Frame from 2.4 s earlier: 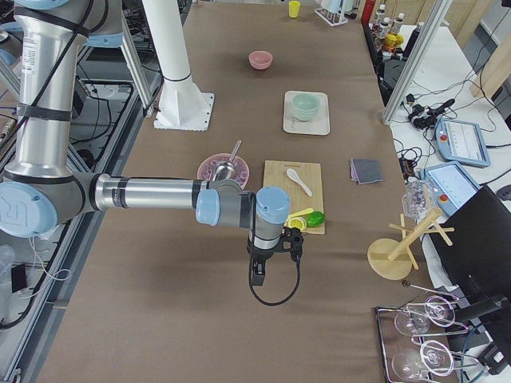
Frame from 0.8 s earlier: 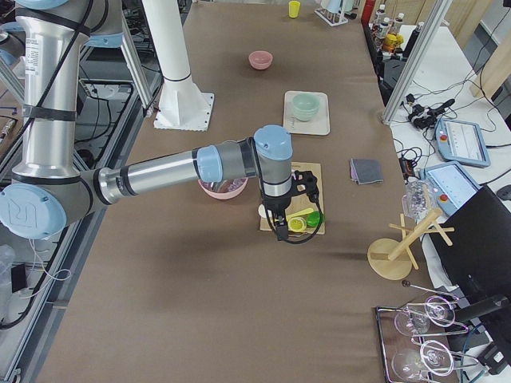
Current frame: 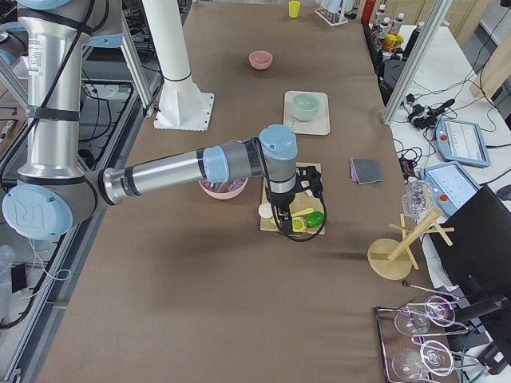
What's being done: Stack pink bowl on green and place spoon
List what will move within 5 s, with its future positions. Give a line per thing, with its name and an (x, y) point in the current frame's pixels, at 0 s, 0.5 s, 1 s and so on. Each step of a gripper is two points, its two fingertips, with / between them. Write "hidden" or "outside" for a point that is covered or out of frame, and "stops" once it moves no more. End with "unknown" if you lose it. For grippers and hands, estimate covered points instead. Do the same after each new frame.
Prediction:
small pink bowl: (260, 60) (260, 60) (260, 60) (260, 60) (260, 60) (260, 61) (265, 62) (275, 67) (293, 79) (307, 89) (312, 95)
robot's left gripper: outside (284, 10)/(279, 13) (276, 32)/(271, 35) (269, 48)/(263, 52) (266, 53)/(263, 55) (264, 55)/(264, 55) (265, 55)/(265, 55) (279, 60)/(279, 60) (296, 69)/(295, 70) (311, 80)/(311, 80) (313, 86)/(313, 86)
robot's right gripper: (279, 206)/(286, 231) (279, 196)/(281, 220) (278, 194)/(279, 216) stops

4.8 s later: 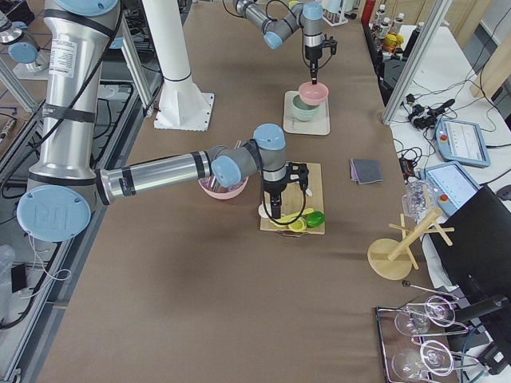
small pink bowl: (313, 93) (310, 97) (307, 100) stops
robot's left gripper: (314, 83)/(314, 83) (310, 88)/(310, 89) (309, 91)/(309, 91) (307, 93)/(307, 93) (307, 94)/(307, 95) (310, 87)/(308, 93) (312, 59)/(309, 64) (313, 22)/(306, 26) outside/(305, 1) outside outside
robot's right gripper: (278, 196)/(278, 217) (278, 196)/(278, 217) (278, 196)/(278, 217) (278, 196)/(278, 217) (278, 196)/(278, 217) (279, 194)/(279, 215) (282, 186)/(283, 207) (290, 171)/(289, 190) (306, 170)/(300, 186) (310, 174)/(301, 189) (306, 179)/(297, 190)

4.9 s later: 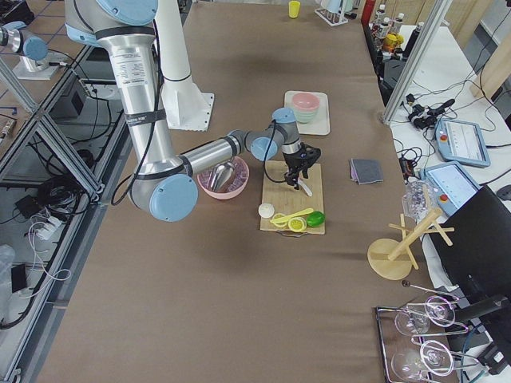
white spoon: (298, 180) (298, 180) (299, 179) (304, 163) (310, 137) (309, 120) (308, 103) (308, 101) (308, 103) (309, 106) (310, 109)
robot's right gripper: (306, 177)/(297, 189) (305, 183)/(298, 190) (304, 184)/(301, 187) (312, 170)/(310, 172) (317, 138)/(316, 140) (319, 113)/(317, 115) (316, 103)/(315, 105) (313, 104)/(311, 106) (315, 106)/(312, 111) (321, 105)/(313, 116) (328, 107)/(323, 120)

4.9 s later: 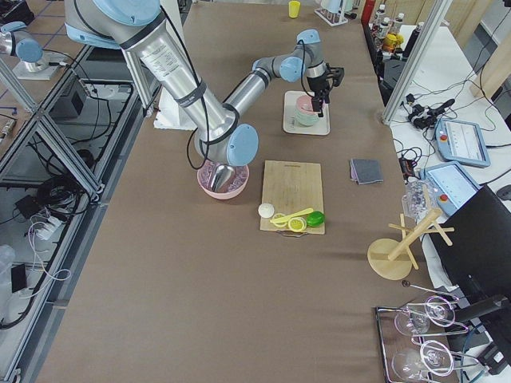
robot's left gripper: outside outside outside/(283, 5) outside/(279, 2) outside outside outside stops
robot's right gripper: (327, 105)/(321, 118) (331, 122)/(330, 138) (324, 154)/(325, 172) (299, 196)/(302, 218) (269, 231)/(269, 256) (238, 250)/(237, 278) (237, 249)/(236, 277) (242, 248)/(240, 275) stops

